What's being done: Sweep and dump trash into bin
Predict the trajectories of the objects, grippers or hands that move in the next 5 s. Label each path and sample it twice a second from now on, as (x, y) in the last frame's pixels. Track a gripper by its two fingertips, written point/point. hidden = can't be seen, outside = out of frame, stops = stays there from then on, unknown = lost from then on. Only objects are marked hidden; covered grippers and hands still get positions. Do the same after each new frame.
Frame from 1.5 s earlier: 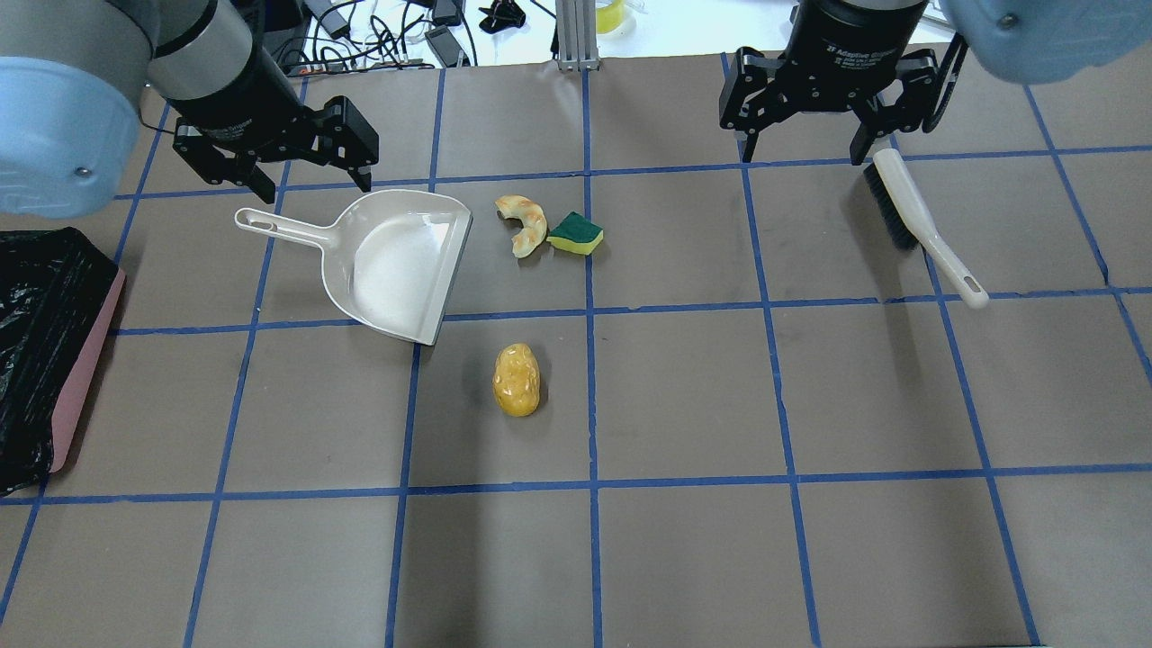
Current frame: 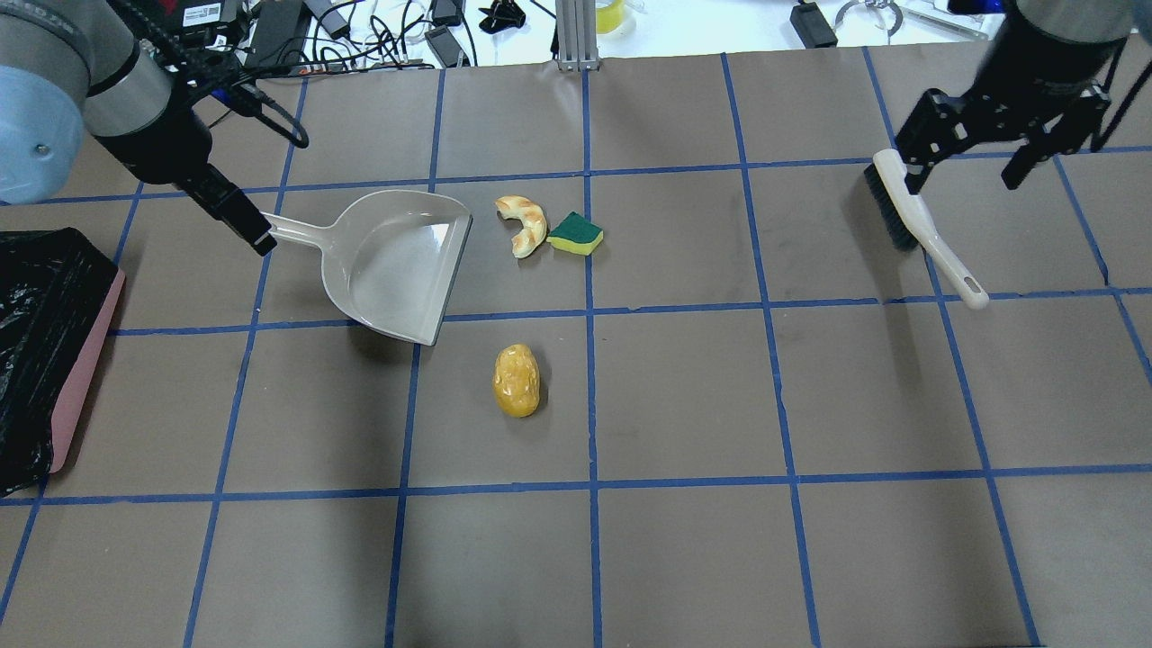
white hand brush with black bristles: (918, 218) (918, 218) (918, 218) (918, 218) (918, 218) (918, 218) (923, 215) (891, 206) (791, 204) (692, 227) (638, 235)
robot's left gripper: (226, 213)/(275, 249) (249, 195)/(263, 250) (265, 198)/(263, 254) (261, 200)/(253, 255) (272, 200)/(260, 255) (283, 213)/(271, 267) (285, 222)/(276, 262) (281, 231)/(277, 252) stops
robot's right gripper: (908, 187)/(999, 182) (979, 233)/(1052, 218) (960, 260)/(1025, 246) (941, 274)/(1002, 264) (934, 284)/(985, 277) (936, 287)/(976, 281) (946, 286)/(964, 284) (924, 266)/(942, 265) (796, 259)/(815, 260) (678, 298)/(697, 302) (624, 312)/(643, 315)

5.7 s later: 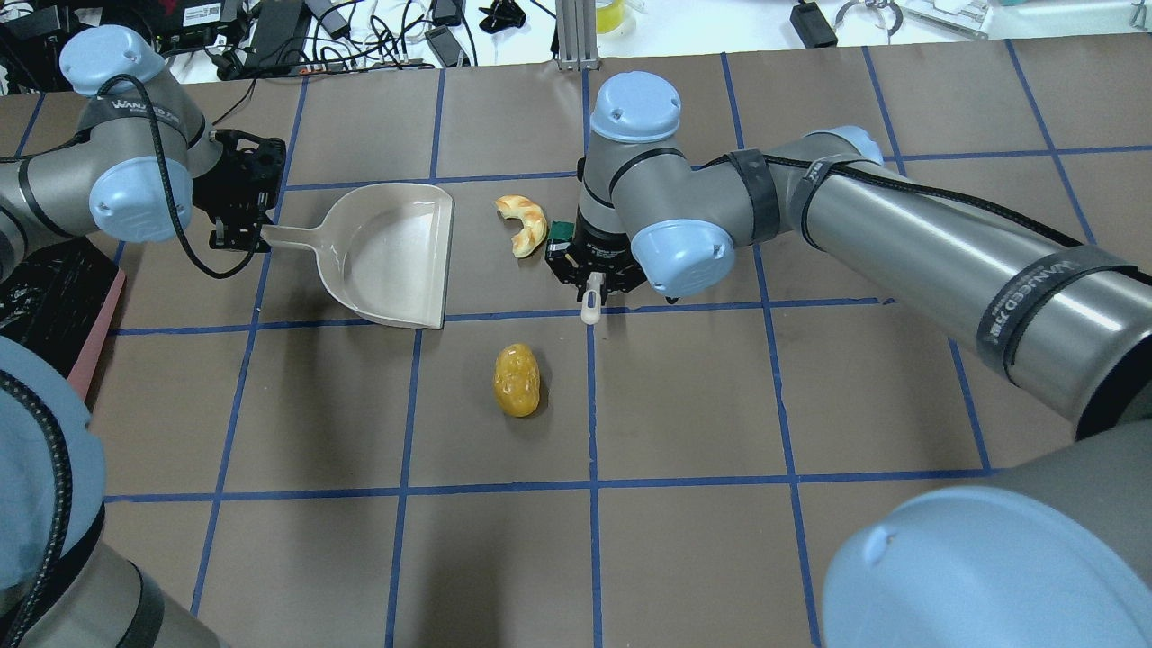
white hand brush with black bristles: (590, 229) (558, 237) (511, 243) (475, 248) (439, 254) (420, 253) (418, 248) (416, 254) (420, 245) (425, 232) (426, 228)
croissant: (524, 225) (506, 226) (473, 229) hidden hidden hidden hidden hidden hidden hidden hidden
robot's right gripper: (580, 298)/(598, 301) (550, 310)/(567, 314) (488, 313)/(506, 318) (421, 323)/(438, 329) (375, 329)/(393, 336) (393, 323)/(412, 330) (387, 318)/(407, 325) (386, 327)/(406, 331) (406, 331)/(424, 333) (442, 309)/(460, 307) (421, 305)/(440, 305)

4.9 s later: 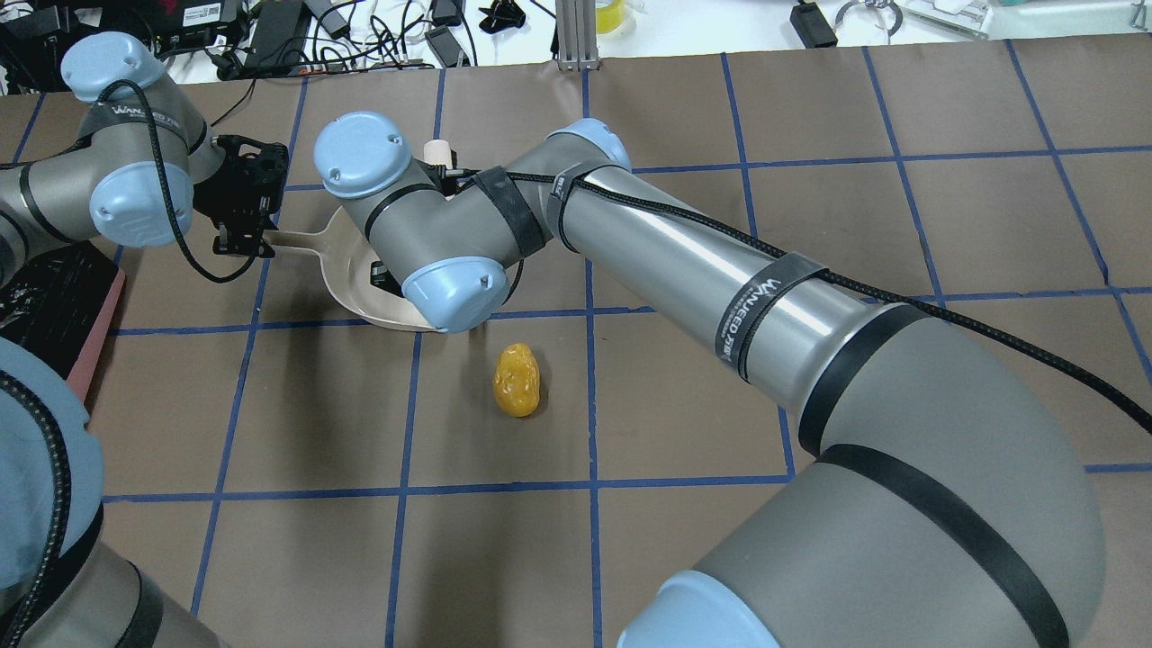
white dustpan: (374, 256) (374, 256) (374, 256) (374, 256) (374, 256) (374, 256) (374, 255) (367, 251) (333, 248) (278, 266) (288, 317)
white hand brush with black bristles: (428, 223) (420, 241) (398, 284) (378, 330) (372, 364) (400, 321) (424, 289) (429, 293) (426, 315) (394, 348) (363, 396)
croissant: hidden hidden (409, 221) (407, 221) (407, 221) (407, 221) hidden hidden hidden hidden (320, 285)
robot's left gripper: (277, 239)/(273, 258) (277, 238)/(273, 257) (277, 238)/(273, 258) (277, 239)/(273, 258) (277, 239)/(273, 258) (277, 239)/(273, 258) (277, 239)/(273, 258) (271, 232)/(267, 252) (231, 216)/(227, 236) (177, 233)/(170, 253) (172, 286)/(162, 306)
robot's right gripper: (436, 302)/(454, 301) (398, 315)/(417, 318) (356, 346)/(375, 354) (324, 386)/(342, 395) (306, 416)/(324, 425) (347, 364)/(365, 372) (363, 327)/(381, 336) (367, 347)/(385, 357) (353, 374)/(368, 388) (310, 396)/(322, 413) (278, 443)/(289, 460)

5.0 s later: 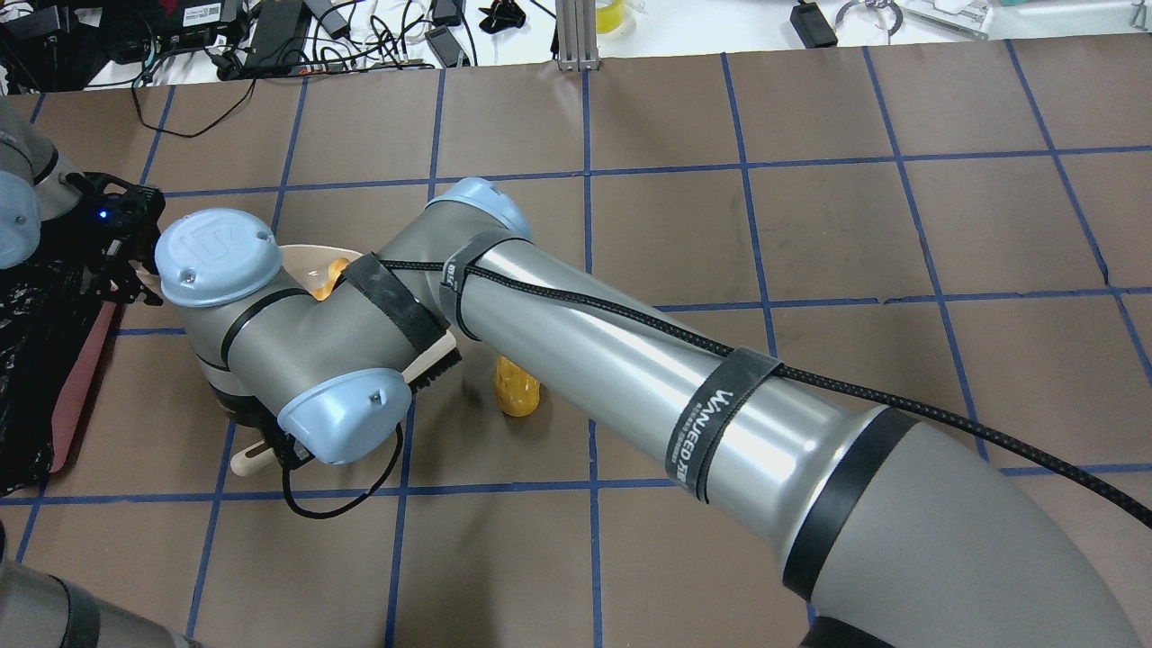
white dustpan: (288, 317) (293, 330) (288, 330) (289, 335) (308, 336) (320, 338) (318, 339) (315, 344) stops
white hand brush with black bristles: (364, 396) (351, 399) (344, 397) (350, 400) (363, 402) (369, 401) (333, 375) (301, 378) (284, 392) (301, 411) (379, 406)
croissant: (320, 284) (325, 298) (321, 297) (316, 301) (330, 302) (340, 304) hidden hidden hidden hidden hidden
robot's left gripper: (172, 286)/(162, 306) (176, 303)/(166, 323) (176, 306)/(168, 326) (159, 316)/(151, 336) (183, 309)/(175, 330) stops
robot's right gripper: (278, 443)/(289, 459) (275, 447)/(289, 462) (268, 452)/(283, 466) (289, 455)/(306, 467) (308, 462)/(325, 472) (330, 462)/(347, 471) (281, 429)/(299, 438) (246, 434)/(264, 445) (197, 459)/(216, 473) (214, 476)/(232, 490) (320, 486)/(337, 498)

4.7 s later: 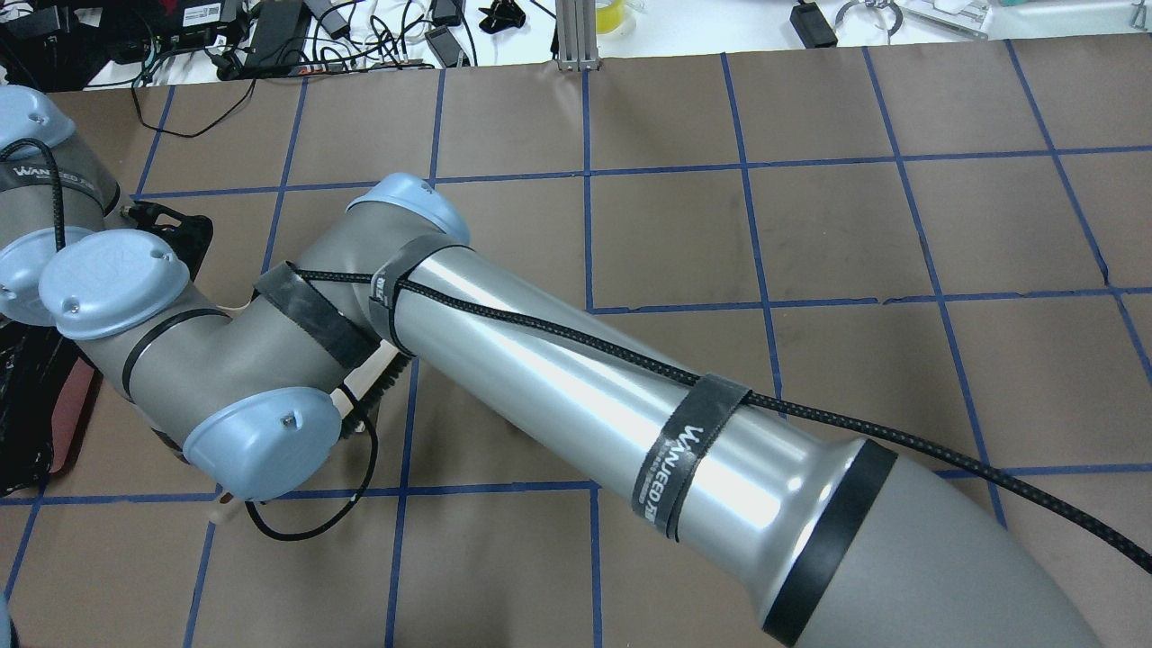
white hand brush with black bristles: (324, 418) (421, 396) (483, 393) (510, 395) (527, 399) (539, 408) (500, 409) (452, 389) (406, 362) (356, 344) (351, 360)
yellow potato: hidden (517, 380) hidden hidden hidden hidden (468, 367) (443, 356) (412, 342) hidden hidden
robot's left gripper: (191, 308)/(183, 329) (193, 308)/(184, 329) (194, 313)/(187, 334) (196, 318)/(191, 340) (208, 320)/(202, 342) (212, 322)/(207, 344) stops
robot's right gripper: (258, 483)/(275, 496) (359, 479)/(377, 489) (445, 483)/(466, 491) (482, 482)/(504, 488) (505, 482)/(526, 486) (514, 493)/(534, 499) (475, 485)/(495, 492) (406, 458)/(424, 465) (361, 427)/(379, 434) (318, 418)/(338, 425) (313, 435)/(333, 443)

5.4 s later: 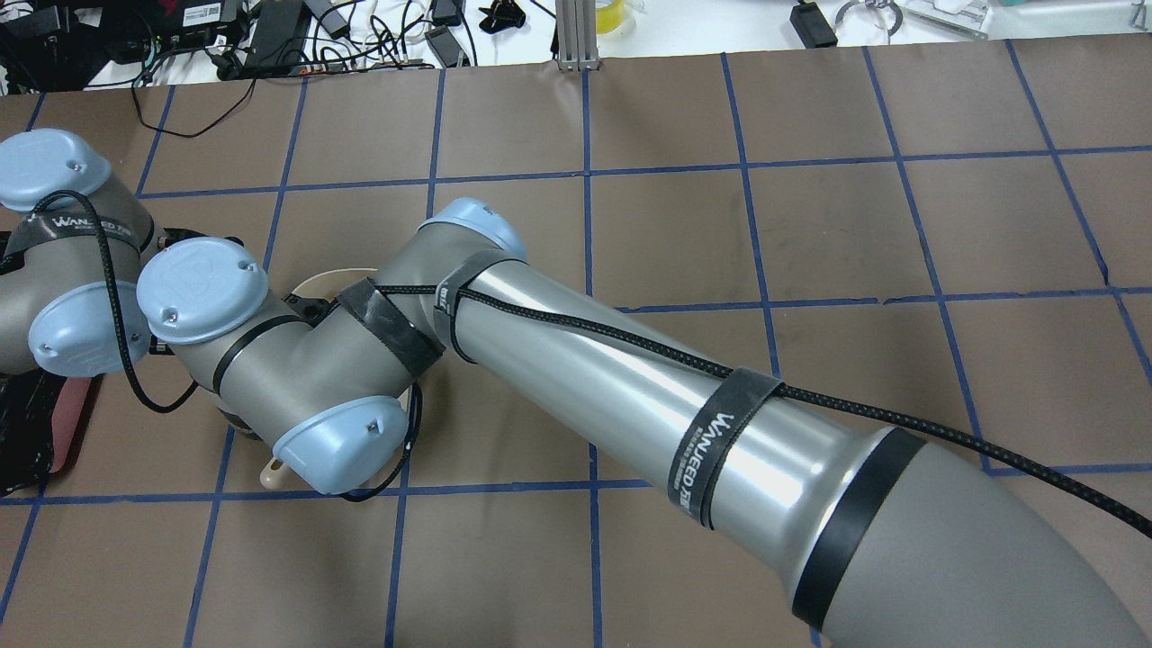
white dustpan: (324, 347) (329, 347) (322, 340) (290, 327) (218, 328) (118, 349) (32, 364) hidden hidden hidden hidden
white hand brush with black bristles: (338, 378) (322, 397) (315, 406) (397, 323) (565, 184) (741, 98) (845, 109) (892, 167) (896, 187) (910, 206) (914, 216)
croissant: hidden (351, 310) (353, 306) hidden (253, 284) (156, 300) (72, 308) hidden hidden hidden hidden
green and yellow sponge: hidden hidden hidden hidden (207, 336) (101, 350) (9, 358) hidden hidden hidden hidden
yellow potato: hidden hidden hidden hidden (262, 321) (159, 343) (68, 358) hidden hidden hidden hidden
robot's left gripper: (220, 326)/(215, 348) (227, 326)/(222, 348) (224, 330)/(220, 352) (193, 308)/(189, 330) (110, 306)/(102, 329) outside outside outside outside outside outside
robot's right gripper: (292, 447)/(311, 457) (273, 478)/(292, 488) (249, 511)/(270, 523) (362, 450)/(384, 459) (544, 288)/(566, 293) (749, 189)/(771, 191) (884, 188)/(905, 188) (899, 240)/(919, 240) (912, 251)/(931, 250) (923, 274)/(942, 273) (927, 285)/(946, 285)

